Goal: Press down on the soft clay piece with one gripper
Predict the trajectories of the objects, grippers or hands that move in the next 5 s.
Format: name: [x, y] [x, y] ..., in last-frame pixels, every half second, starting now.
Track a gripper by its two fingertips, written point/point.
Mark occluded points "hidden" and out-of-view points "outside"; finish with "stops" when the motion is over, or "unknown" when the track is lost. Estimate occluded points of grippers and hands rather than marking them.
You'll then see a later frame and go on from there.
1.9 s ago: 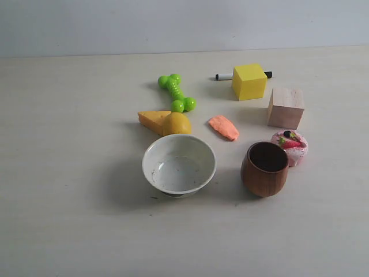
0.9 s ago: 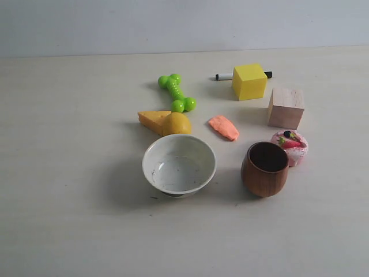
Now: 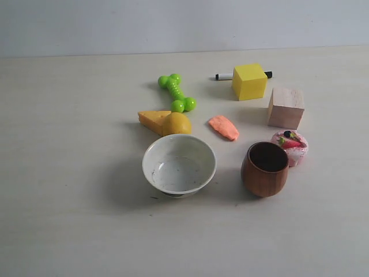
robot's right gripper: outside outside [262, 16]/[262, 16] [237, 60]/[237, 60] [238, 85]/[238, 85] [229, 96]/[229, 96] [230, 111]/[231, 111] [223, 106]/[223, 106] [225, 119]/[225, 119] [226, 127]/[226, 127] [224, 132]/[224, 132]

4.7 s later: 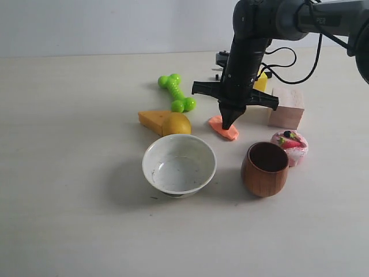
robot's right gripper: [224, 128]/[225, 128] [224, 134]/[224, 134] [224, 135]/[224, 135] [224, 137]/[224, 137] [224, 135]/[224, 135] [223, 131]/[223, 131] [215, 124]/[215, 124] [215, 123]/[226, 124] [222, 108]/[223, 108] [228, 95]/[228, 95] [254, 57]/[255, 57]

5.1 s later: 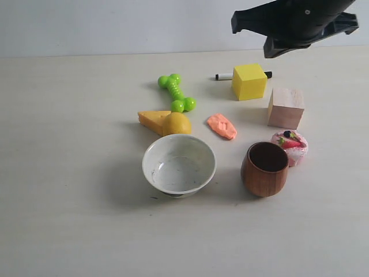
robot's right gripper: [266, 54]/[267, 54] [351, 2]/[352, 2] outside outside outside outside outside stops

